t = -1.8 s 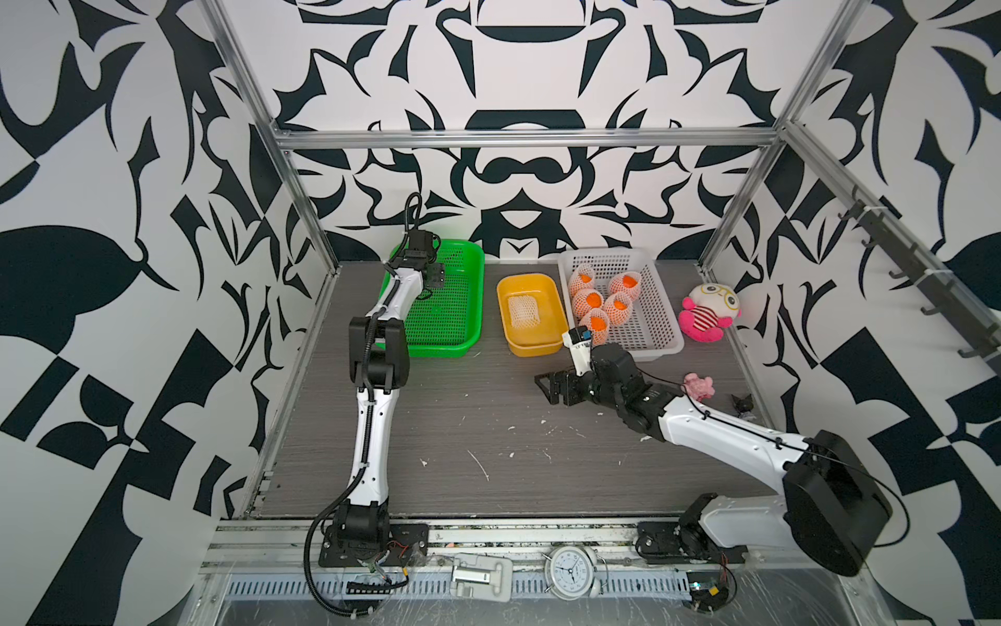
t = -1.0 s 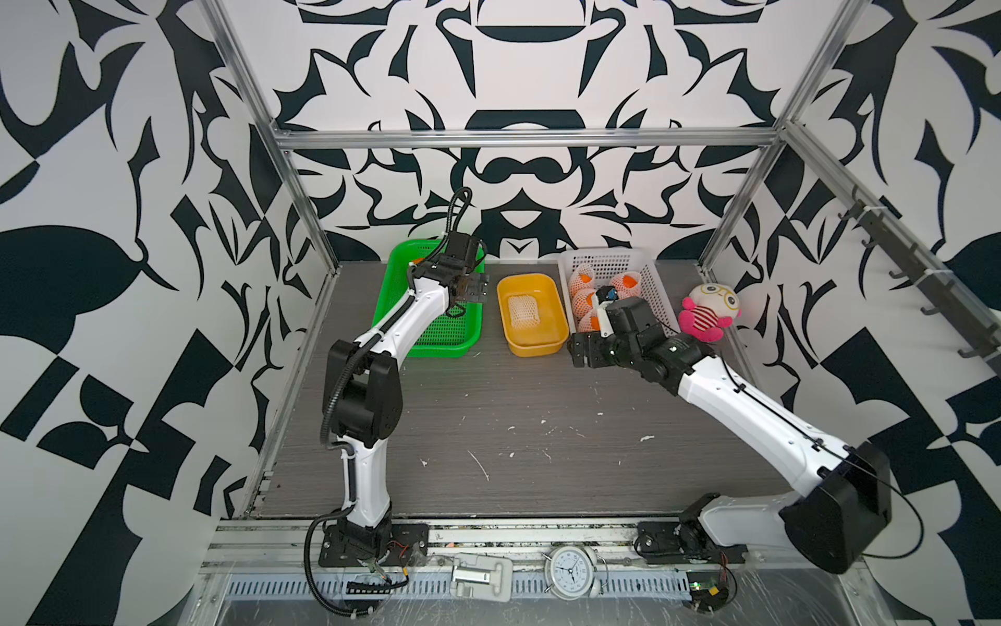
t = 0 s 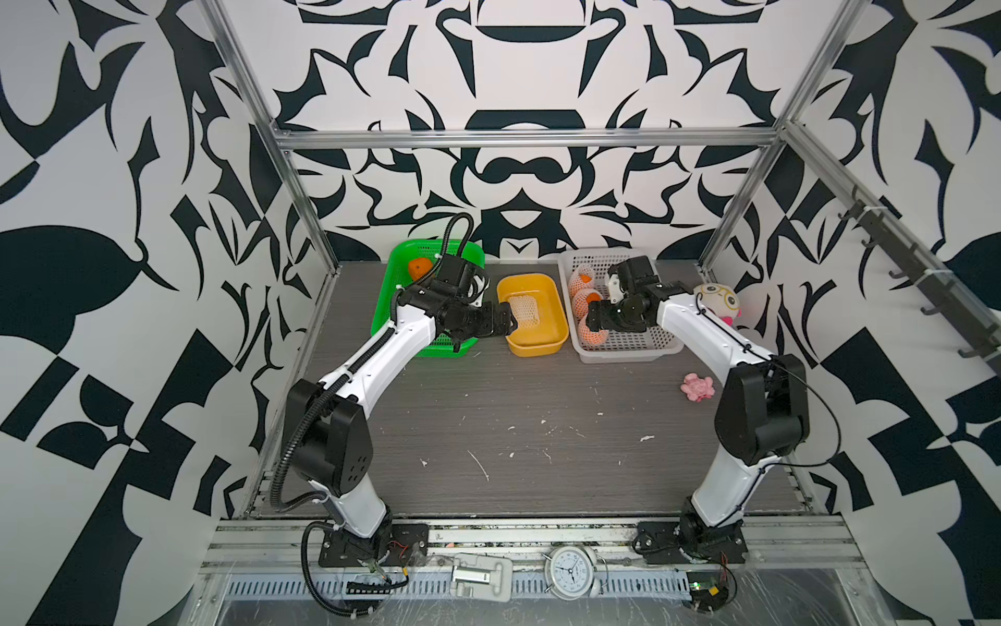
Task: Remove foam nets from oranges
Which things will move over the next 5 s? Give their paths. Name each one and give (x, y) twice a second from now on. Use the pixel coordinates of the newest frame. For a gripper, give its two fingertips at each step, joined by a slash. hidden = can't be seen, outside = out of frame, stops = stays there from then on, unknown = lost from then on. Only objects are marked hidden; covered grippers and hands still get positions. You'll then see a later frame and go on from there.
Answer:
orange: (594, 330) (594, 330) (594, 330) (597, 325) (592, 332) (576, 364) (559, 396) (546, 418) (539, 426) stops
white foam net: (593, 330) (593, 330) (593, 330) (596, 325) (592, 332) (576, 363) (559, 394) (546, 416) (538, 424) stops
robot's left gripper: (480, 331)/(516, 325) (483, 342)/(519, 336) (486, 344)/(520, 337) (486, 346)/(520, 339) (484, 360)/(519, 353) (483, 373)/(520, 369) (473, 386)/(512, 382) (466, 393)/(505, 387) stops
robot's right gripper: (586, 319)/(617, 320) (582, 324)/(613, 325) (579, 327)/(606, 327) (581, 323)/(603, 324) (592, 316)/(615, 317) (580, 351)/(603, 348) (550, 398)/(573, 391) (534, 418)/(556, 411) (526, 429)/(548, 420) (526, 426)/(555, 414) (529, 425)/(554, 414)

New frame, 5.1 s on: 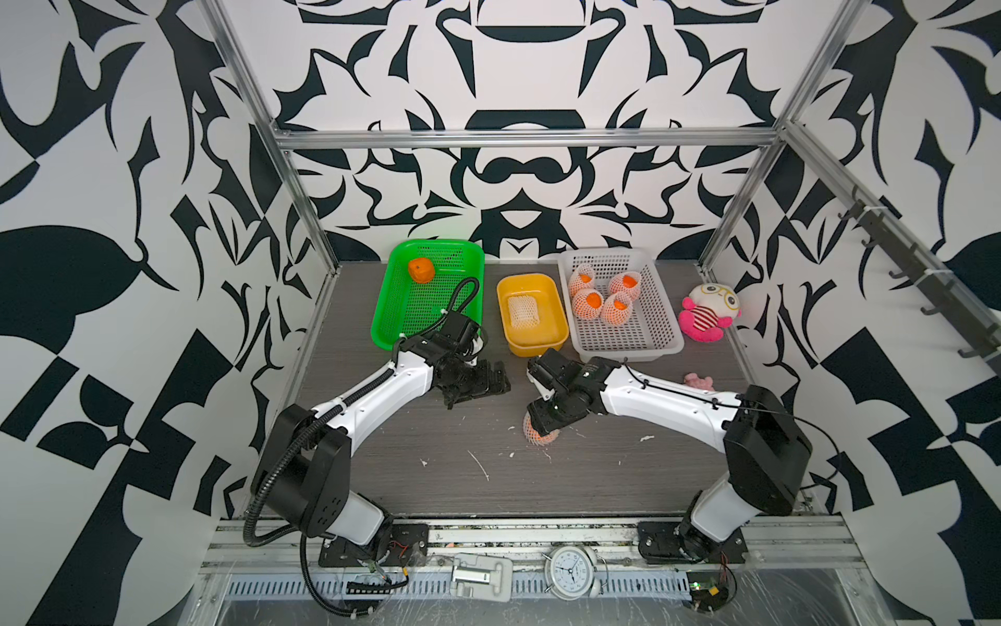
orange: (541, 427) (541, 427) (541, 429) (534, 437) (522, 452) stops
white foam net: (541, 426) (541, 424) (541, 424) (532, 416) (533, 403) (530, 409) (530, 408) (529, 409) (528, 406) (526, 398) (530, 369)
robot's left gripper: (472, 396)/(509, 388) (472, 396)/(510, 388) (473, 395)/(510, 387) (487, 391)/(519, 388) (509, 391)/(526, 395) (516, 398)/(529, 399) (514, 395)/(528, 399) (510, 390)/(525, 397) (514, 395)/(526, 402) (519, 401)/(524, 404) (518, 382)/(520, 381)
robot's right gripper: (531, 424)/(553, 415) (539, 419)/(547, 416) (541, 415)/(542, 415) (533, 409)/(534, 409) (536, 395)/(536, 395) (532, 401)/(532, 401) (534, 402)/(534, 401) (535, 403)/(535, 403) (534, 400)/(534, 400) (532, 398)/(532, 398) (553, 376)/(570, 367)

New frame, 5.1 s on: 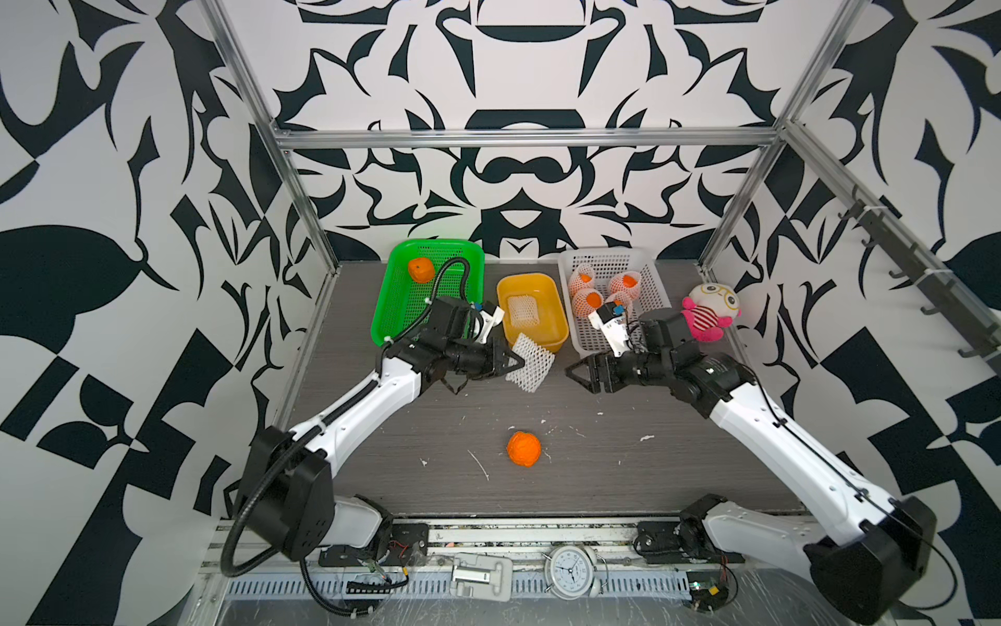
white foam net: (530, 363) (533, 314) (539, 306) (547, 310) (549, 310) (544, 327) stops
robot's left gripper: (522, 365)/(524, 364) (530, 310)/(532, 309) (535, 303)/(539, 300) (533, 310)/(550, 294) (527, 310)/(553, 296) (529, 304)/(559, 302) (522, 305)/(560, 307) (516, 382)/(556, 386) (506, 440)/(550, 449) (500, 450)/(542, 463) (505, 453)/(535, 463)
robot's right gripper: (565, 370)/(585, 362) (576, 366)/(602, 361) (580, 370)/(607, 365) (581, 372)/(608, 367) (580, 372)/(607, 367) (580, 372)/(607, 367) (579, 374)/(607, 368) (583, 403)/(615, 394) stops

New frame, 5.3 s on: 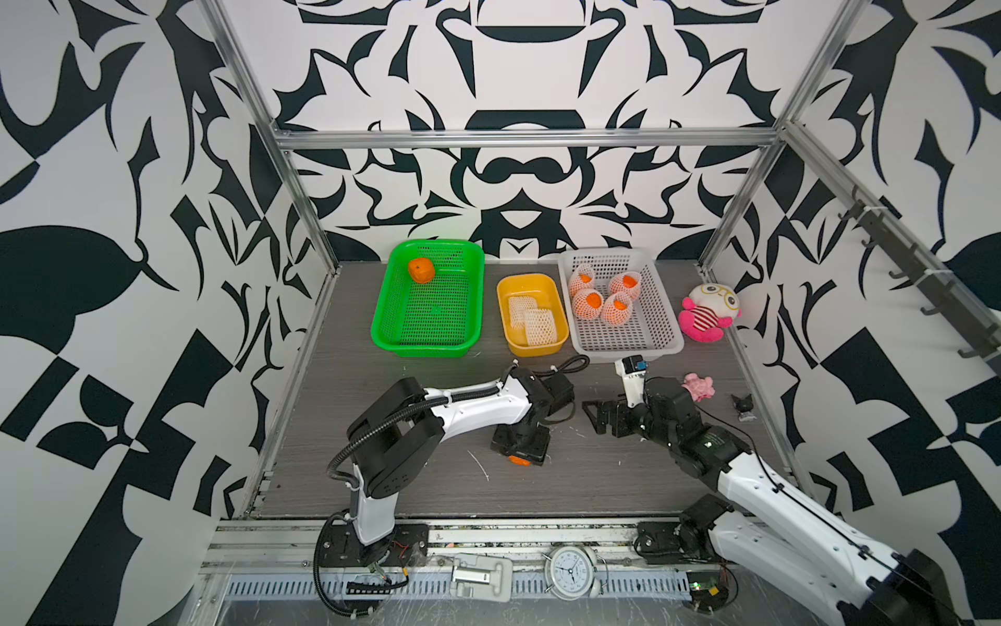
orange: (522, 449) (512, 420) (505, 402) hidden (450, 291) hidden hidden hidden (449, 271) hidden hidden
robot's left gripper: (506, 453)/(534, 462) (504, 435)/(532, 442) (478, 383)/(506, 384) (450, 344)/(476, 340) (441, 314)/(465, 309) (435, 279)/(457, 273) (434, 275)/(455, 271) (436, 272)/(456, 269) (432, 269)/(457, 264) (430, 269)/(462, 265) (464, 269)/(502, 266)
robot's right gripper: (583, 403)/(615, 397) (582, 399)/(614, 390) (570, 384)/(601, 371) (553, 383)/(579, 358) (540, 384)/(563, 352) (536, 385)/(560, 355) (531, 387)/(555, 361) (529, 384)/(553, 360) (527, 382)/(552, 359) (527, 374)/(555, 353) (577, 325)/(609, 321)

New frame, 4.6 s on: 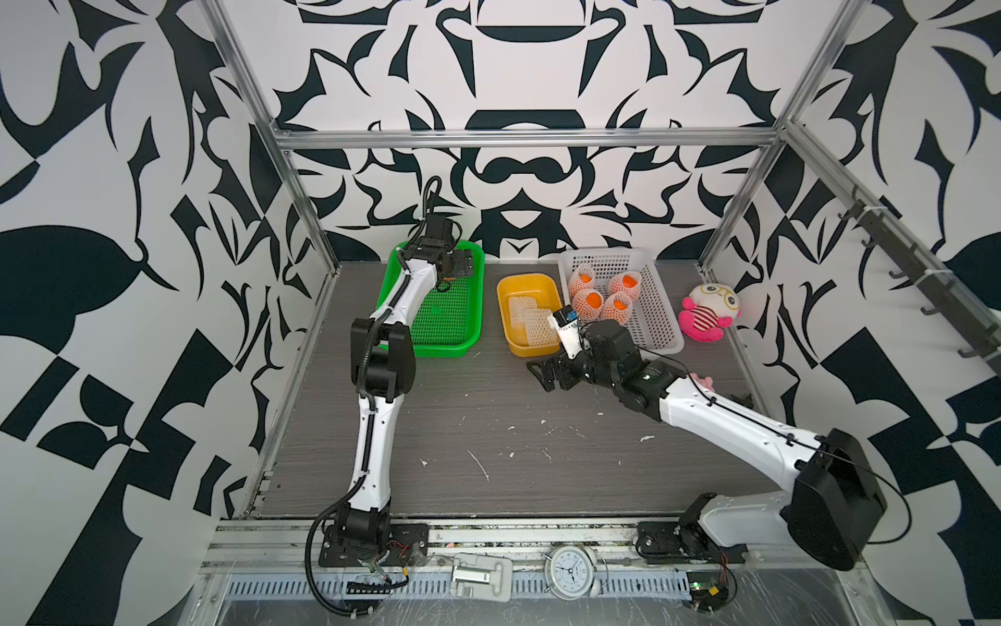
orange: (618, 307) (618, 307) (618, 307) (618, 306) (620, 305) (622, 305) (605, 334) (552, 400) (549, 404) stops
white foam net: (618, 308) (618, 308) (618, 308) (618, 307) (620, 305) (622, 305) (605, 334) (552, 400) stops
robot's left gripper: (435, 266)/(469, 263) (475, 290)/(513, 286) (492, 334)/(528, 327) (495, 341)/(530, 334) (498, 342)/(532, 335) (497, 345)/(531, 337) (496, 351)/(530, 342) (482, 367)/(515, 355) stops
robot's right gripper: (529, 363)/(559, 344) (596, 318)/(628, 318) (608, 313)/(642, 312) (601, 306)/(634, 305) (602, 307)/(624, 307) (612, 292)/(633, 293) (590, 322)/(612, 319) (535, 410)/(554, 399) (531, 417)/(549, 407) (528, 415)/(554, 401) (529, 409)/(553, 395)

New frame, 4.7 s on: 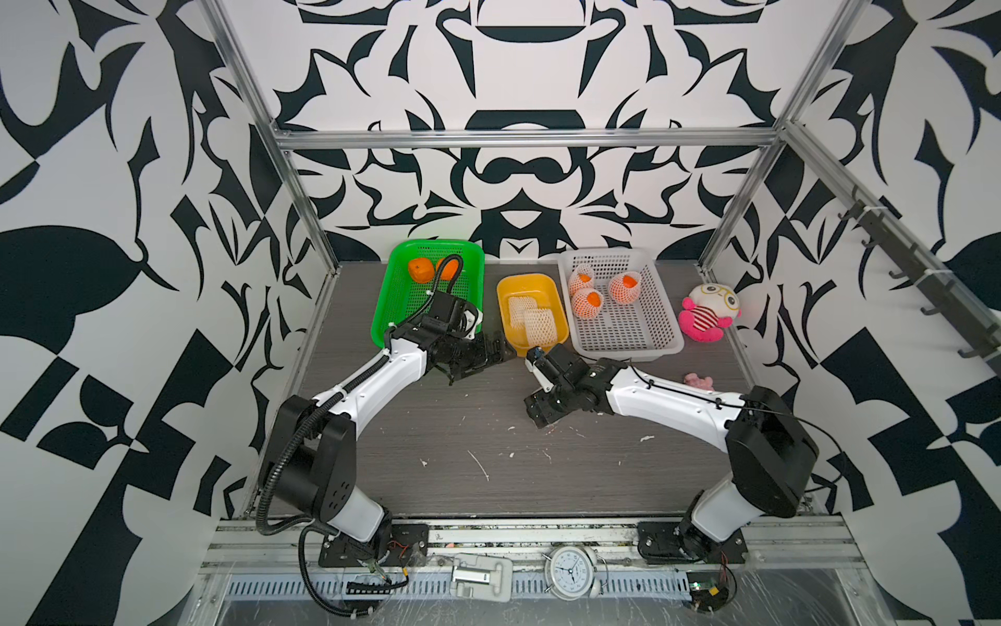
white foam net: (546, 407) (547, 405) (549, 404) (550, 404) (552, 399) (554, 395) (556, 392) (557, 390) (560, 385) (558, 368) (551, 341)
robot's left gripper: (484, 368)/(516, 355) (485, 370)/(516, 357) (485, 372)/(516, 359) (486, 373)/(517, 359) (487, 372)/(518, 360) (505, 374)/(528, 369) (527, 387)/(541, 389) (540, 396)/(549, 400) (544, 402)/(547, 403) (549, 386)/(551, 385) (548, 353)/(549, 351)
robot's right gripper: (527, 411)/(554, 396) (530, 408)/(552, 396) (538, 403)/(554, 397) (541, 406)/(555, 401) (542, 402)/(553, 398) (542, 394)/(550, 392) (548, 393)/(552, 392) (548, 392)/(551, 391) (547, 390)/(551, 390) (559, 352)/(574, 350) (570, 342)/(584, 343)

